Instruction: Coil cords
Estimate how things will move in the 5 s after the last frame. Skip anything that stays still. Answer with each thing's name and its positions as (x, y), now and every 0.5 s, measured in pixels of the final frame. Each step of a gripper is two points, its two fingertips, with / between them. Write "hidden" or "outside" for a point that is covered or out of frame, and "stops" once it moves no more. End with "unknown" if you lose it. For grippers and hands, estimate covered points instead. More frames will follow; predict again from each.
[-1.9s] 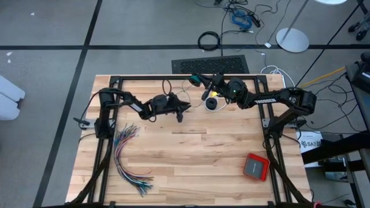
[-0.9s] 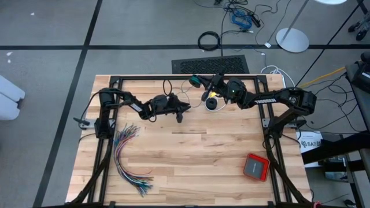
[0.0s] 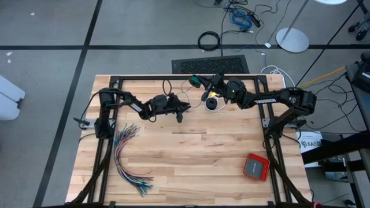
robot's left gripper: (190, 105)/(191, 107) (190, 105)/(190, 107) (183, 100)/(184, 102) (183, 102)/(184, 104) (183, 102)/(184, 104) (183, 101)/(185, 103) (183, 101)/(185, 103) (182, 99)/(183, 101) (184, 97)/(187, 100) (183, 92)/(186, 95) (185, 90)/(189, 93)

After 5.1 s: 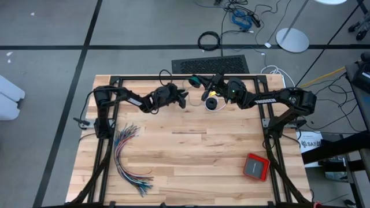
thin pale cord: (187, 95) (188, 94) (190, 97) (193, 108) (193, 105) (192, 102) (192, 99) (192, 99) (192, 99) (196, 99) (201, 102)
robot's left gripper: (185, 90)/(188, 93) (189, 96)/(189, 96) (191, 100)/(191, 100) (193, 115)/(193, 115) (189, 132)/(189, 132) (175, 108)/(176, 108) (178, 99)/(181, 104) (180, 93)/(184, 98) (181, 95)/(182, 95) (188, 91)/(188, 91) (197, 92)/(197, 92)

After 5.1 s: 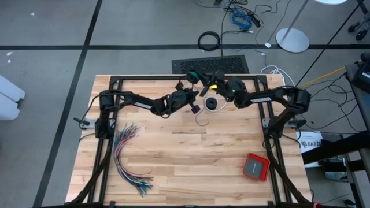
black spool with green cord: (193, 77) (189, 80) (189, 85) (188, 89) (188, 92) (187, 92) (189, 89) (192, 85) (195, 80) stops
thin pale cord: (202, 103) (202, 105) (200, 107) (194, 107) (188, 106) (189, 106) (191, 103) (187, 98) (184, 92) (185, 93) (187, 96)
robot's left gripper: (198, 92)/(198, 92) (200, 99)/(200, 99) (197, 95)/(197, 95) (192, 96)/(192, 96) (183, 87)/(183, 87) (182, 87)/(182, 87) (183, 85)/(184, 88) (186, 83)/(187, 86) (184, 82)/(185, 84) (186, 82)/(187, 83) (189, 94)/(190, 98)
robot's right gripper: (198, 71)/(198, 71) (192, 76)/(192, 76) (191, 80)/(191, 80) (190, 83)/(190, 83) (189, 86)/(189, 86) (189, 87)/(189, 87) (189, 85)/(189, 85) (195, 76)/(195, 76) (199, 72)/(199, 72) stops

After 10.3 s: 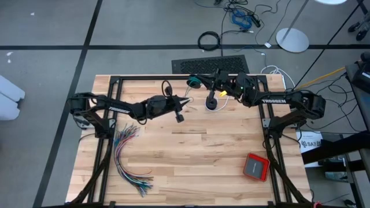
black spool with green cord: (194, 82) (194, 82) (194, 82) (194, 83) (193, 85) (192, 86) (188, 80) (178, 76) (179, 75) (181, 79) (180, 84)
thin pale cord: (187, 96) (187, 96) (188, 96) (188, 95) (187, 95) (187, 94) (188, 91) stops
robot's left gripper: (189, 98)/(190, 101) (187, 95)/(189, 99) (187, 96)/(189, 99) (187, 95)/(189, 97) (183, 86)/(183, 86) (183, 81)/(183, 81) (190, 85)/(190, 85) (191, 89)/(191, 89) (191, 90)/(191, 90) (191, 92)/(191, 92) (184, 88)/(184, 88)
robot's right gripper: (197, 75)/(197, 75) (197, 75)/(197, 75) (197, 75)/(197, 75) (197, 76)/(197, 76) (196, 78)/(196, 78) (195, 80)/(195, 80) (194, 75)/(194, 75) (182, 70)/(182, 70) (183, 70)/(183, 70) (185, 72)/(185, 72) (182, 78)/(182, 78)

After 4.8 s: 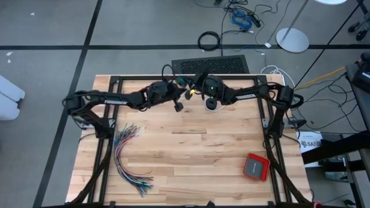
black spool with green cord: (181, 82) (179, 87) (184, 88) (189, 87) (187, 85) (189, 77) (190, 77) (189, 84) (188, 82) (193, 76) (195, 71)
thin pale cord: (186, 90) hidden hidden (182, 98) (182, 96) (187, 93) (190, 95) (187, 94) (182, 93) (182, 91) (187, 90)
robot's left gripper: (187, 90)/(187, 90) (183, 89)/(183, 89) (178, 91)/(178, 91) (182, 87)/(182, 87) (180, 88)/(180, 88) (187, 91)/(187, 91) (192, 96)/(192, 96) (187, 89)/(187, 89) (180, 86)/(180, 86) (180, 86)/(180, 86) (186, 88)/(186, 88)
robot's right gripper: (183, 76)/(183, 76) (181, 82)/(181, 82) (185, 83)/(185, 83) (189, 85)/(189, 85) (188, 84)/(188, 84) (194, 71)/(194, 71) (195, 68)/(195, 68) (191, 77)/(191, 77) (191, 77)/(191, 77) (196, 70)/(196, 70) (200, 65)/(200, 65)

